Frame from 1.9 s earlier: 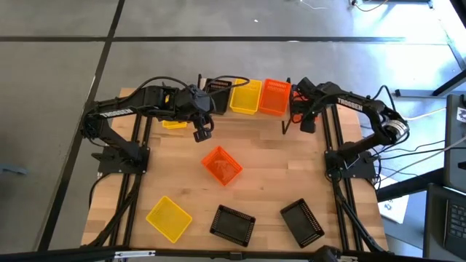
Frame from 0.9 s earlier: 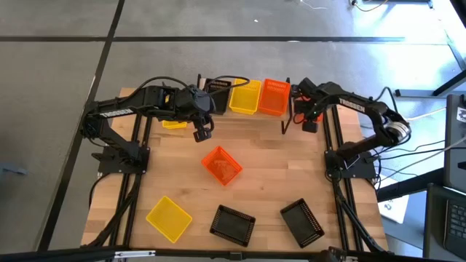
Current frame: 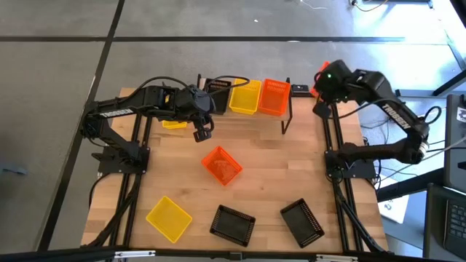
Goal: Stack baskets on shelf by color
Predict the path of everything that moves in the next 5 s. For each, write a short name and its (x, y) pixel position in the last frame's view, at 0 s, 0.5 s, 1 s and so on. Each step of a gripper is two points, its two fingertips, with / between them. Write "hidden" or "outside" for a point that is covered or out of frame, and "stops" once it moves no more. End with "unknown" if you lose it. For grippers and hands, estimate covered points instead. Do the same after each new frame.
orange plastic basket: (325, 82) (308, 86) (290, 91) (276, 95) stops
robot's left gripper: (211, 112)/(212, 116) (211, 112)/(212, 116) (211, 112)/(212, 116) (215, 110)/(216, 114) (219, 108)/(220, 112) (219, 109)/(220, 113) (197, 115)/(200, 118) (174, 107)/(178, 109) (168, 116)/(171, 118) (173, 126)/(174, 129) (175, 115)/(176, 118)
robot's right gripper: (322, 95)/(322, 95) (296, 82)/(296, 82) (277, 97)/(277, 97) (275, 101)/(275, 101) (275, 104)/(275, 102) (276, 100)/(278, 96) (281, 100)/(282, 95) (285, 104)/(285, 99) (285, 105)/(285, 99) (285, 106)/(284, 101) (284, 111)/(283, 106)

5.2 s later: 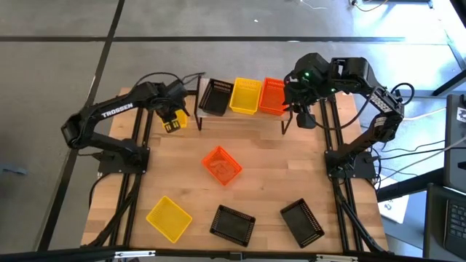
yellow plastic basket: (175, 112) (175, 112) (175, 112) (174, 113) (173, 114) (174, 112) (173, 89) (200, 75) (240, 82) (248, 89) (246, 88)
robot's left gripper: (171, 113)/(172, 116) (172, 122)/(173, 125) (173, 125)/(174, 128) (175, 124)/(175, 127) (173, 128)/(174, 130) (174, 124)/(174, 124) (173, 105)/(173, 105) (199, 94)/(199, 94) (234, 100)/(234, 100) (239, 104)/(239, 104) (239, 103)/(238, 103)

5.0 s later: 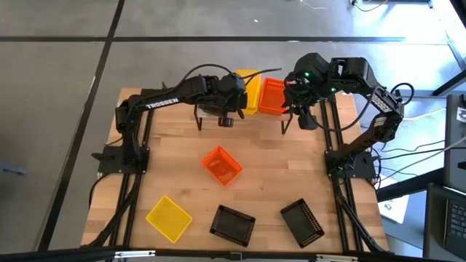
black plastic basket: (302, 223) (302, 223) (302, 223) (302, 223) (302, 223) (302, 223) (302, 223) (302, 223) (295, 218) (288, 214) (275, 183)
robot's left gripper: (239, 103)/(238, 103) (239, 100)/(239, 104) (234, 97)/(235, 101) (212, 106)/(213, 109) (201, 113)/(202, 116) (200, 113)/(201, 117) (200, 113)/(201, 117) (200, 113)/(201, 116) (201, 113)/(201, 116) (201, 112)/(202, 116) (204, 110)/(205, 114)
robot's right gripper: (283, 113)/(282, 108) (283, 113)/(282, 108) (287, 113)/(286, 108) (296, 134)/(295, 129) (304, 161)/(301, 157) (305, 184)/(302, 180) (298, 201)/(295, 198) (300, 203)/(297, 200) (294, 202)/(293, 200) (289, 196)/(289, 196) (281, 166)/(281, 166)

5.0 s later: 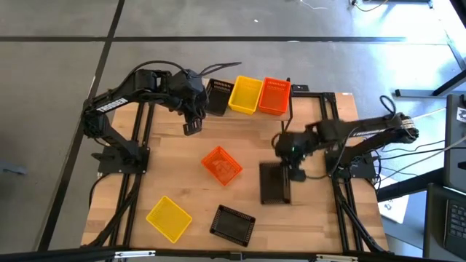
black plastic basket: (275, 183) (252, 111) (237, 101) (222, 92) (219, 90) (217, 94) stops
robot's left gripper: (204, 110)/(205, 114) (204, 104)/(205, 108) (203, 102)/(204, 106) (195, 93)/(196, 97) (194, 90)/(196, 94) (194, 90)/(196, 94) (188, 89)/(190, 93) (179, 96)/(181, 99) (176, 113)/(178, 116) (174, 126)/(176, 130) (174, 135)/(176, 138)
robot's right gripper: (281, 166)/(281, 166) (268, 100)/(268, 100) (246, 79)/(246, 79) (233, 79)/(233, 79) (233, 80)/(233, 80) (233, 82)/(235, 80) (234, 78)/(236, 74) (254, 119)/(252, 114) (252, 144)/(248, 139) (251, 165)/(247, 162) (240, 173)/(236, 170)

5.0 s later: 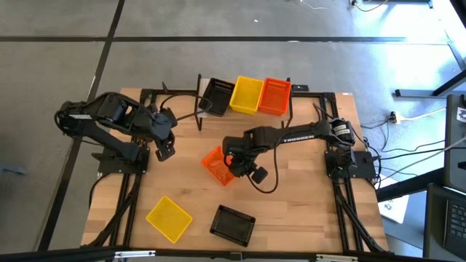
orange plastic basket: (221, 165) (221, 165) (217, 165) (217, 165) (218, 164) (220, 163) (225, 154) (242, 125) (258, 95) (272, 73) (275, 80)
robot's left gripper: (174, 135)/(176, 138) (174, 135)/(176, 138) (174, 135)/(176, 138) (174, 135)/(176, 138) (174, 134)/(176, 138) (174, 134)/(176, 138) (174, 134)/(176, 138) (181, 134)/(182, 138) (192, 131)/(193, 135) (199, 121)/(200, 125) (202, 116)/(204, 120)
robot's right gripper: (240, 173)/(236, 170) (242, 176)/(239, 172) (239, 174)/(235, 171) (236, 173)/(232, 170) (238, 173)/(235, 169) (237, 171)/(237, 171) (240, 168)/(240, 168) (251, 161)/(251, 161) (262, 126)/(262, 126) (276, 92)/(276, 92) (281, 99)/(281, 99)

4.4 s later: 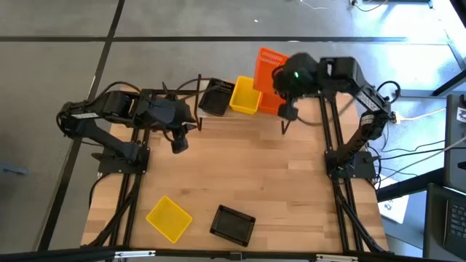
orange plastic basket: (271, 71) (274, 79) (277, 87) (278, 87) (276, 89) stops
robot's left gripper: (198, 123)/(199, 127) (202, 118)/(203, 122) (204, 113)/(205, 117) (204, 113)/(205, 117) (204, 113)/(206, 117) (204, 113)/(206, 117) (204, 113)/(206, 117) (194, 126)/(196, 129) (179, 162)/(180, 166) (177, 194)/(175, 198) (177, 202)/(175, 206)
robot's right gripper: (276, 94)/(276, 94) (283, 98)/(283, 98) (281, 103)/(281, 103) (284, 101)/(284, 101) (282, 105)/(282, 105) (281, 109)/(281, 107) (283, 102)/(284, 98) (283, 108)/(283, 104) (288, 130)/(286, 126) (289, 135)/(287, 131) (289, 135)/(287, 132)

